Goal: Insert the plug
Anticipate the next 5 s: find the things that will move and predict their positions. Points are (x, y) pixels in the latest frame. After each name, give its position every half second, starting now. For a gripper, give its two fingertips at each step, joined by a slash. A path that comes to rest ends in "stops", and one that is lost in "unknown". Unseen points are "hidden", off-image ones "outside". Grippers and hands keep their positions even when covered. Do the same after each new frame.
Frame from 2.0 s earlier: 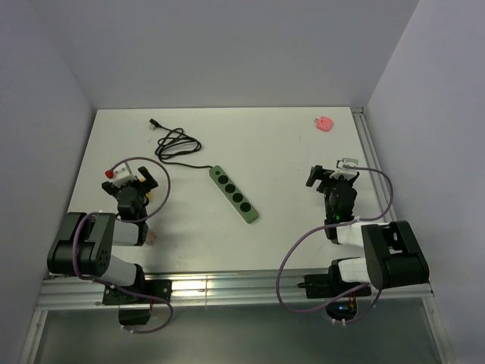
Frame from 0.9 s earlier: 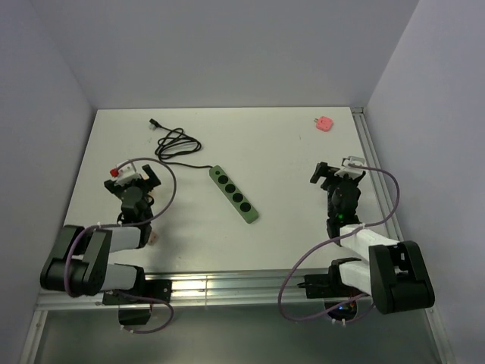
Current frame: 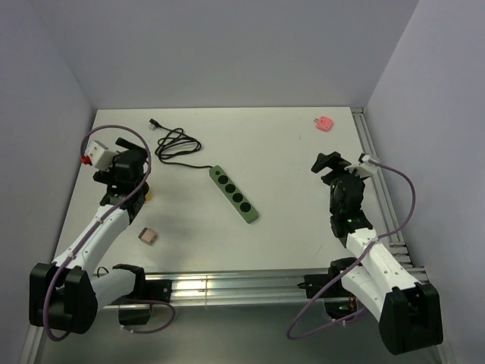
robot's left gripper: (118, 167)/(133, 145) (127, 160)/(143, 140) (138, 165)/(154, 146) (153, 176)/(168, 158) (167, 179)/(183, 163) (173, 177)/(191, 163) (183, 180)/(204, 168) (189, 184)/(212, 176) stops
robot's right gripper: (322, 154)/(342, 166) (312, 157)/(332, 168) (302, 147)/(322, 157) (304, 126)/(323, 136) (313, 115)/(331, 126) (327, 141)/(346, 154) (352, 184)/(367, 202) (338, 210)/(352, 228) (339, 213)/(353, 232) (338, 216)/(352, 234) (339, 216)/(351, 230)

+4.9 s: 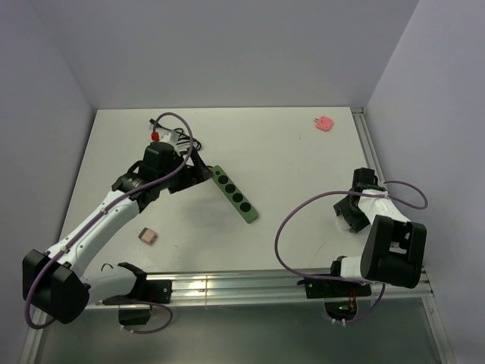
white plug adapter: (346, 221) (331, 214) (305, 191) (264, 193) (245, 209) (239, 213) (238, 212) (236, 213) (234, 216) (234, 215) (237, 213)
robot's left gripper: (190, 182)/(212, 174) (188, 177)/(209, 169) (198, 181)/(215, 175) (213, 182)/(226, 178) (222, 191)/(232, 189) (229, 207)/(238, 206) (236, 212)/(237, 211) (232, 213)/(234, 214) (231, 215)/(231, 218) (234, 220)/(234, 223) (231, 213)/(233, 221)
robot's right gripper: (340, 216)/(351, 230) (321, 209)/(335, 220) (294, 191)/(310, 195) (254, 200)/(266, 193) (237, 223)/(247, 210) (232, 224)/(241, 210) (232, 221)/(242, 208) (235, 232)/(244, 217) (236, 233)/(238, 223) (235, 231)/(235, 228) (238, 224)/(238, 222)

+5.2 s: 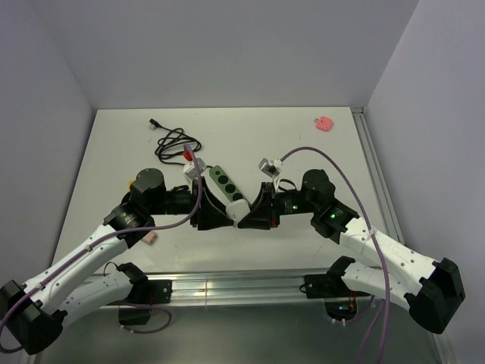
white plug adapter: (238, 212) (238, 213) (237, 215) (235, 220) (233, 221) (227, 206) (216, 186) (205, 172) stops
robot's left gripper: (232, 213)/(233, 221) (232, 219)/(232, 219) (224, 210)/(229, 226) (229, 205)/(233, 215) (233, 214)/(235, 220) (228, 205)/(229, 207) (208, 179)/(209, 180) (203, 169)/(204, 170) (203, 168)/(204, 170) (202, 168)/(203, 169) (204, 170)/(206, 173)
robot's right gripper: (238, 223)/(238, 221) (238, 224)/(238, 222) (238, 227)/(238, 224) (237, 233)/(237, 230) (235, 231)/(235, 228) (232, 224)/(233, 218) (224, 199)/(226, 190) (215, 183)/(216, 178) (215, 178)/(215, 175) (211, 176)/(210, 173) (210, 178)/(210, 176)

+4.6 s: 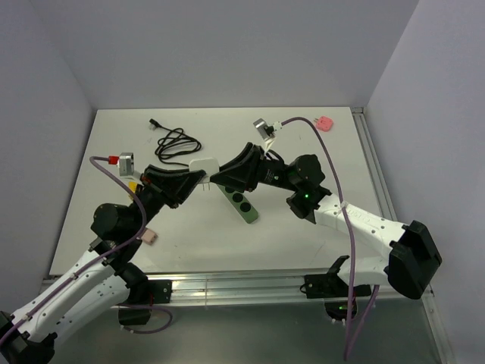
white plug adapter: (204, 171) (203, 173) (217, 199) (221, 223) (218, 229) stops
robot's left gripper: (203, 168)/(203, 169) (203, 170)/(208, 176) (196, 188)/(205, 198) (213, 212)/(218, 224) (220, 224)/(220, 226) (217, 222)/(218, 225) (217, 218)/(218, 221) (216, 217)/(218, 223) (221, 218)/(223, 223) (221, 220)/(224, 229) (222, 223)/(224, 230)
robot's right gripper: (210, 176)/(210, 173) (210, 178)/(210, 176) (227, 200)/(226, 196) (229, 224)/(228, 221) (226, 230)/(225, 227) (226, 228)/(224, 221) (222, 218)/(221, 214) stops

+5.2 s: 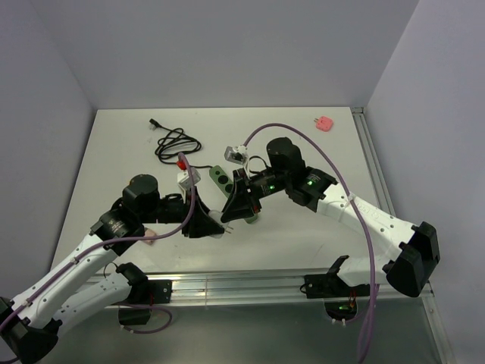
white plug adapter: (216, 224) (214, 225) (212, 223) (181, 193) (147, 177) (128, 177) (127, 181) (128, 184) stops
robot's left gripper: (223, 223)/(224, 229) (224, 225)/(225, 228) (221, 221)/(222, 224) (192, 191)/(196, 191) (146, 174)/(150, 174) (128, 173)/(133, 173) (128, 180)/(132, 180) (129, 182)/(133, 182) (130, 185)/(134, 184) (131, 184)/(135, 184) (133, 181)/(138, 181)
robot's right gripper: (220, 219)/(220, 216) (219, 220)/(219, 218) (219, 219)/(219, 208) (239, 202)/(249, 195) (240, 220)/(250, 214) (241, 229)/(250, 223) (239, 232)/(247, 226) stops

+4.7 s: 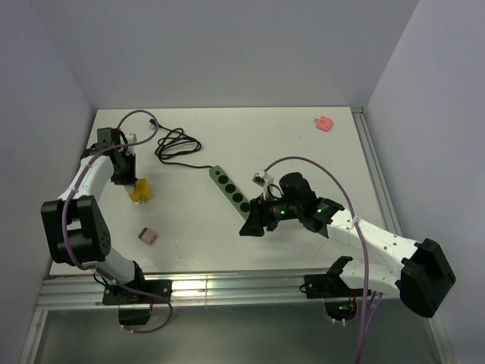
robot's left gripper: (131, 184)/(135, 184) (135, 180)/(139, 181) (137, 182)/(141, 182) (138, 179)/(142, 179) (131, 181)/(150, 181) (126, 178)/(152, 176) (121, 177)/(147, 170) (111, 171)/(136, 155) (135, 172)/(157, 159) (165, 172)/(186, 165) (180, 169)/(195, 166)
robot's right gripper: (239, 233)/(247, 226) (239, 233)/(248, 227) (239, 234)/(248, 227) (239, 234)/(248, 228) (239, 234)/(248, 228) (240, 234)/(248, 228) (241, 232)/(251, 226) (231, 206)/(243, 202) (267, 139)/(286, 147) (300, 121)/(312, 131) (317, 119)/(317, 119)

